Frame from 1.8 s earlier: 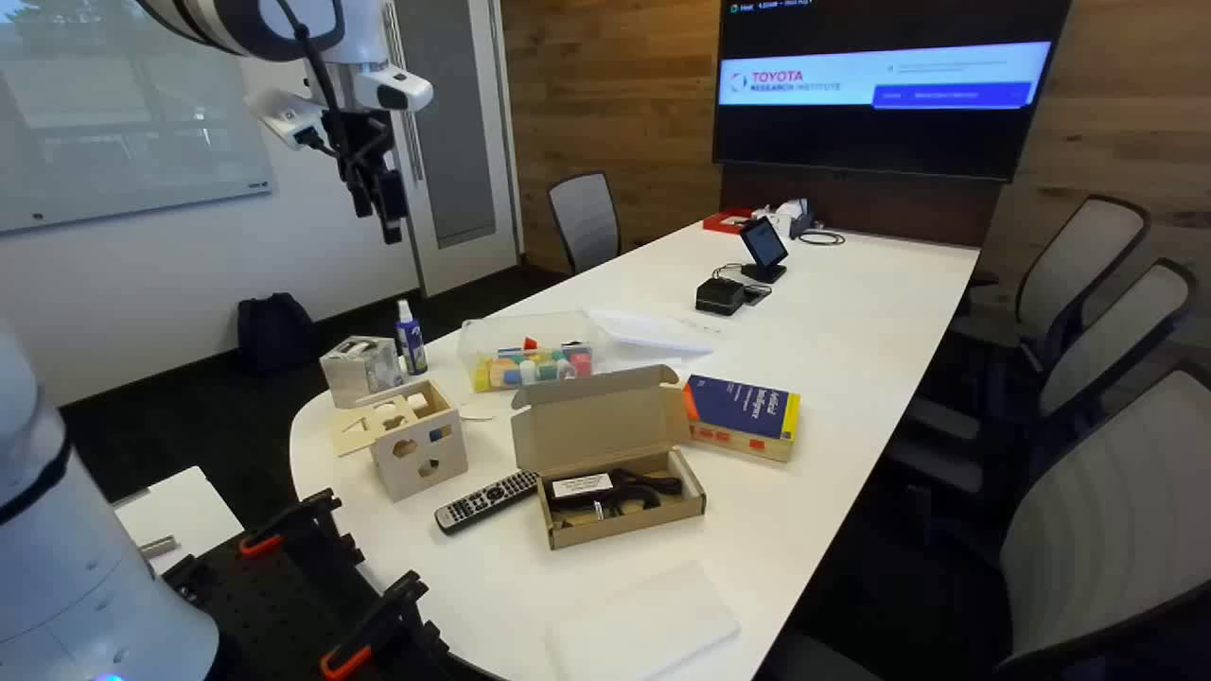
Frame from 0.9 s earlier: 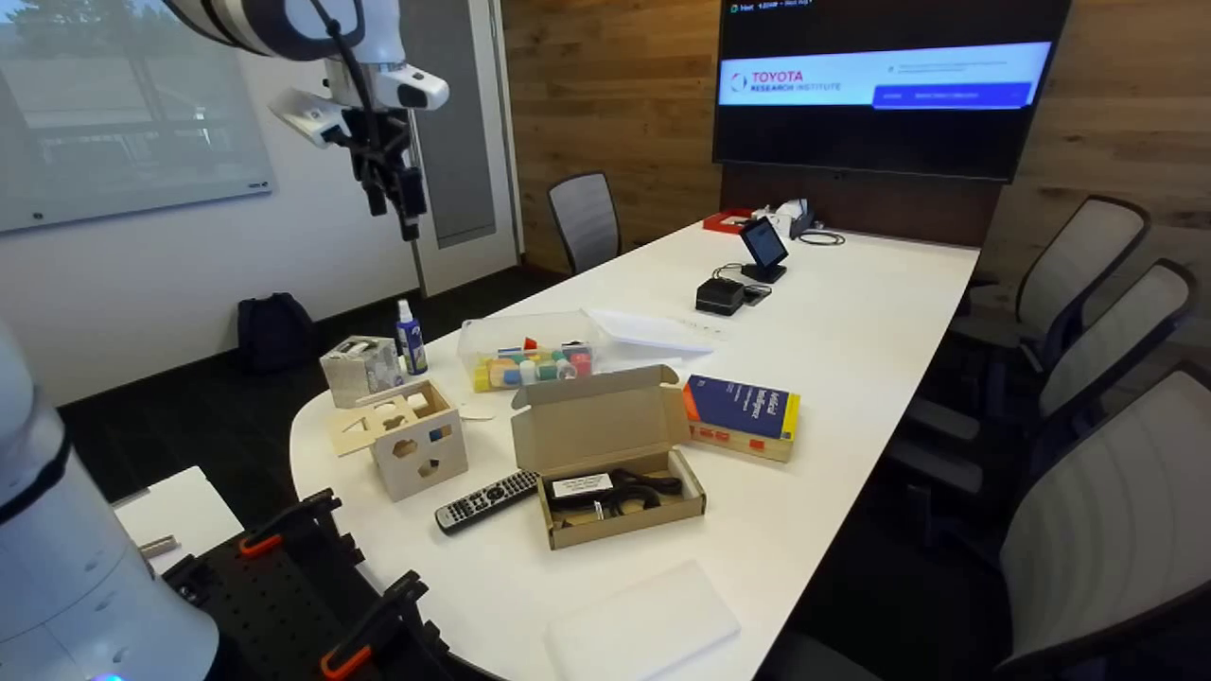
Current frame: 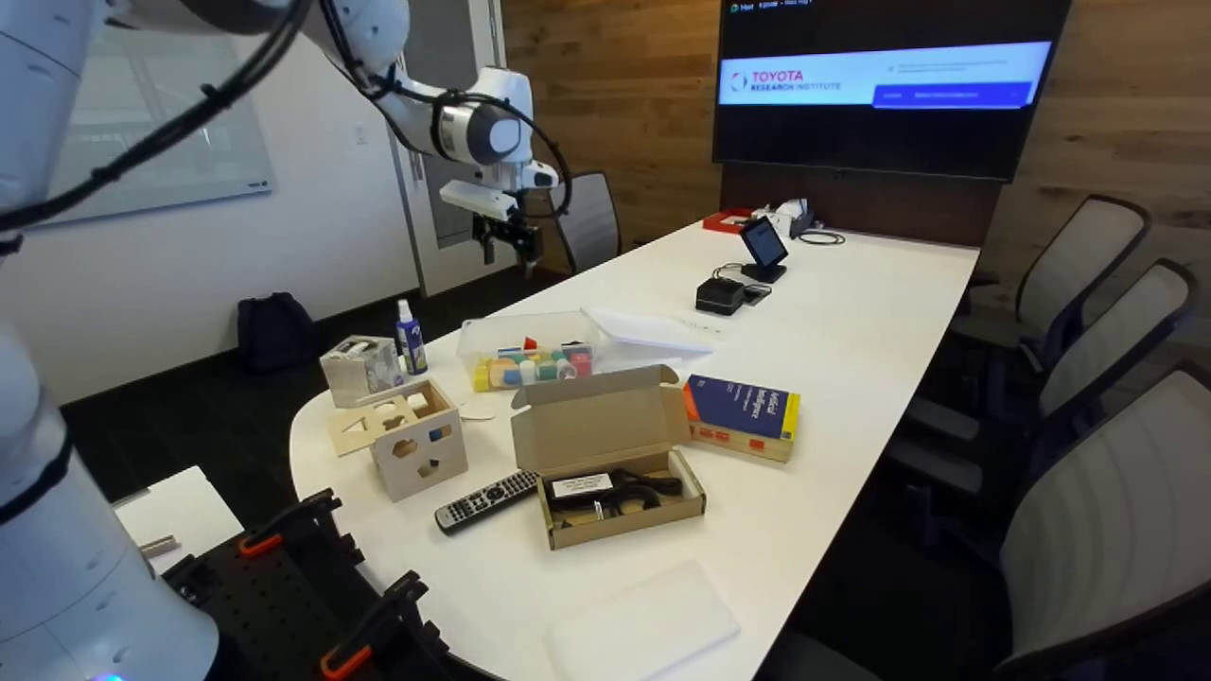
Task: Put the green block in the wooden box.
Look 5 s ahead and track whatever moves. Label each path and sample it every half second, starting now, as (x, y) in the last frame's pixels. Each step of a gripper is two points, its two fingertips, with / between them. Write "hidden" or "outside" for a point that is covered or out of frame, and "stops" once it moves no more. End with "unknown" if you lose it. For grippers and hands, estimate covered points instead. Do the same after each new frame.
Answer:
green block: (536, 354) (536, 354) (536, 354) (536, 354) (536, 354) hidden (528, 360) (530, 363) (528, 363) (525, 368) (522, 375)
clear plastic bin of blocks: (530, 354) (530, 354) (530, 354) (530, 354) (529, 355) (526, 358) (524, 360) (520, 367) (520, 367) (519, 372) (517, 378)
red block: (530, 344) (530, 344) (530, 344) (529, 345) (527, 347) (522, 352) (517, 356) (517, 361) (515, 361) (513, 367) (511, 375)
gripper: (526, 275)/(491, 263) (537, 314)/(504, 304) (534, 338)/(502, 331) (538, 353)/(505, 348) (535, 358)/(502, 352) (531, 368)/(499, 363) (540, 375)/(507, 369) (543, 372)/(510, 366) (532, 376)/(499, 369) (528, 383)/(496, 376) (533, 393)/(500, 387)

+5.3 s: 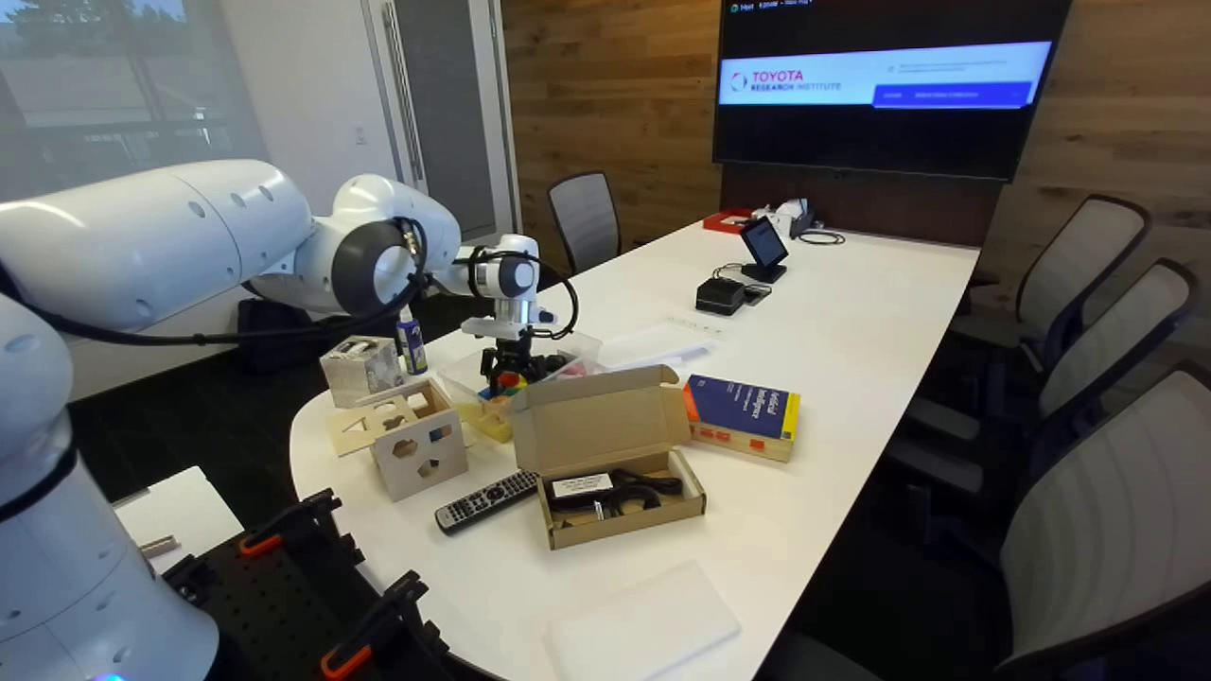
gripper: (528, 402)/(495, 396) (510, 415)/(489, 411) (498, 412)/(497, 412) (505, 386)/(505, 386) (515, 378)/(505, 376) (527, 381)/(501, 373) (539, 380)/(515, 369) stops

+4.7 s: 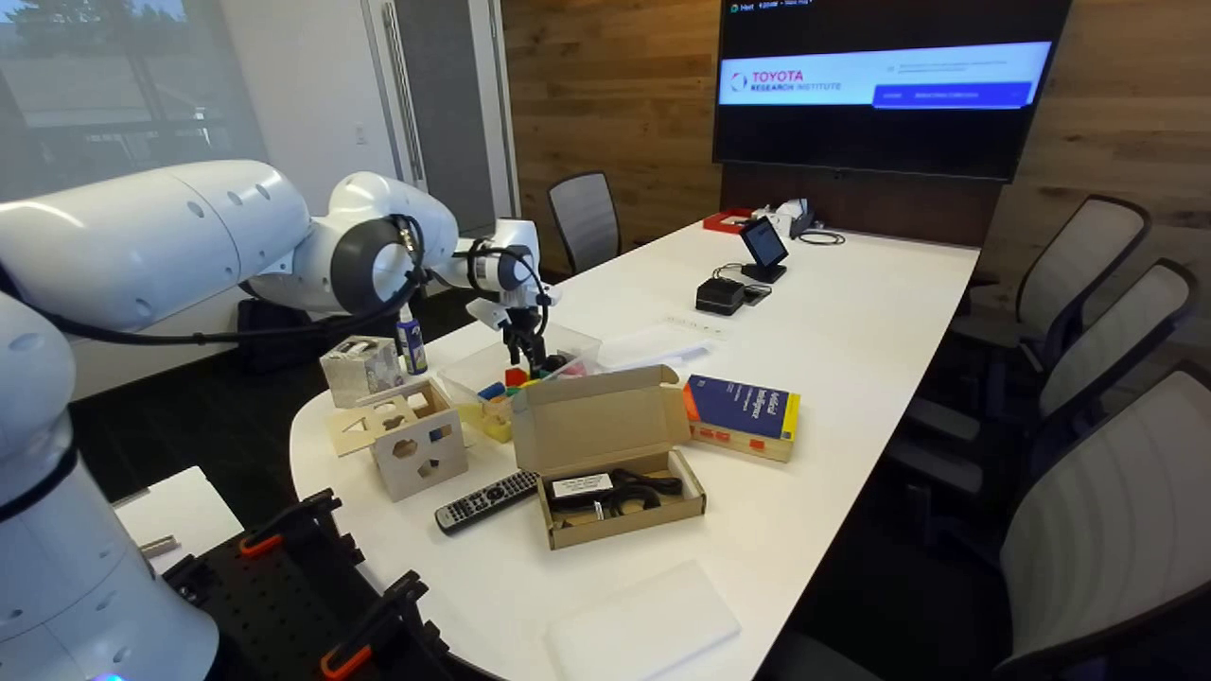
green block: (528, 375) (528, 376) (525, 379) (521, 382) (519, 379) (524, 366) (551, 347) (577, 350) hidden hidden hidden
gripper: (535, 377)/(516, 363) (537, 386)/(526, 370) (534, 401)/(528, 385) (527, 405)/(524, 397) (526, 402)/(524, 396) (535, 373)/(532, 367) (561, 352)/(558, 345) (591, 356)/(590, 350) (598, 378)/(600, 372) (592, 396)/(595, 390) (582, 368)/(580, 350)

